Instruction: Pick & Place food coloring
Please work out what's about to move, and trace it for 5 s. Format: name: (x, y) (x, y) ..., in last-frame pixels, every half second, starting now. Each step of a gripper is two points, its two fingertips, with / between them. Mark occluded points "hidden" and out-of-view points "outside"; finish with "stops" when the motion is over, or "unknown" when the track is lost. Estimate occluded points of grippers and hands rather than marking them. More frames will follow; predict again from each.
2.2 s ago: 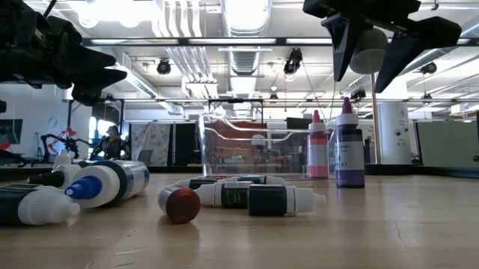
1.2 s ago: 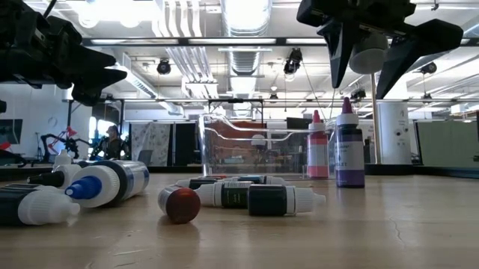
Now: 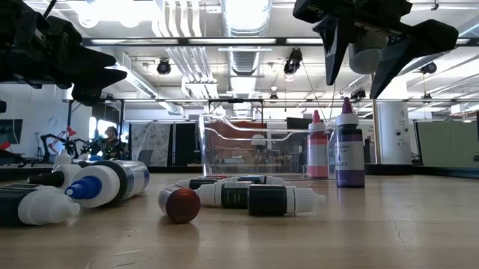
robot's right gripper: (330, 86)/(370, 98) (314, 83)/(354, 97) (325, 110)/(365, 118) (329, 117)/(365, 122) (328, 119)/(360, 123) (331, 120)/(361, 124) (332, 122)/(360, 126) (331, 122)/(359, 126) (331, 122)/(359, 126) (337, 125)/(359, 128) (343, 127)/(357, 128)

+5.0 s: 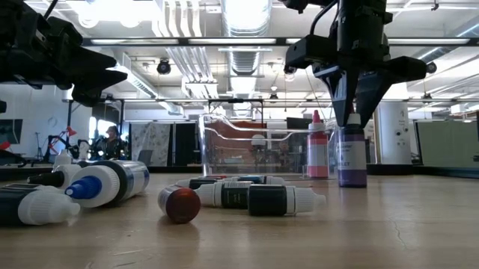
violet food coloring bottle: (352, 147) (318, 101) (284, 55) (294, 101) (298, 137) (307, 146) stops
robot's right gripper: (343, 127)/(357, 128) (321, 92)/(333, 96) (284, 39)/(294, 44) (291, 90)/(300, 92) (295, 121)/(305, 123) (303, 132)/(316, 134) (296, 124)/(316, 127) (269, 78)/(287, 82) (264, 63)/(283, 70) (263, 46)/(285, 59) (297, 39)/(324, 60)

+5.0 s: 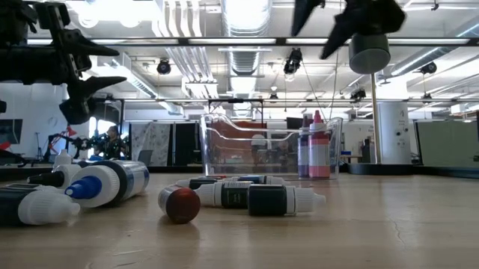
robot's left gripper: (123, 85)/(121, 65) (124, 93)/(126, 74) (109, 100)/(117, 82) (90, 100)/(101, 83) (46, 145)/(64, 132) (66, 165)/(86, 156) (75, 182)/(97, 175) (81, 182)/(92, 178) outside outside outside
robot's right gripper: (297, 39)/(324, 60) (441, 94)/(465, 108) outside outside outside outside outside outside outside outside outside

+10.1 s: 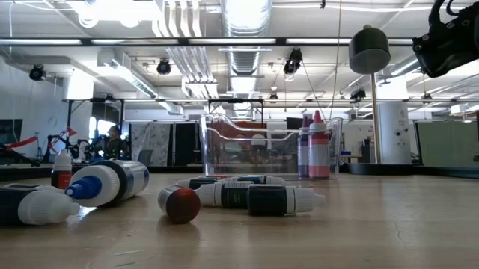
black food coloring bottle: hidden hidden hidden hidden hidden (85, 27) (168, 58) (210, 99) (218, 130) (216, 140) (214, 150)
robot's left gripper: outside outside outside outside outside outside (176, 37)/(179, 34) (215, 79)/(215, 78) (218, 111)/(218, 110) (210, 132)/(210, 131) (211, 130)/(212, 130)
robot's right gripper: outside outside outside outside outside outside (476, 118)/outside (458, 123)/(477, 131) (447, 130)/(478, 139) (436, 131)/(467, 139) (435, 132)/(467, 140)

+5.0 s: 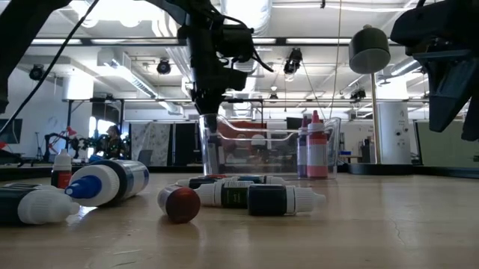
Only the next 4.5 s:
small red bottle with white cap: (62, 172) (62, 172) (62, 172) (62, 172) (62, 172) (62, 172) (62, 172) (62, 172) (131, 109) (215, 72)
robot's left gripper: (211, 130)/(212, 130) (213, 118)/(214, 119) (195, 63)/(192, 60) (79, 107)/(67, 103) (61, 141)/(44, 141) (70, 166)/(53, 171) (78, 177)/(65, 182) (67, 179)/(60, 181) (144, 112)/(143, 112) (239, 57)/(242, 54)

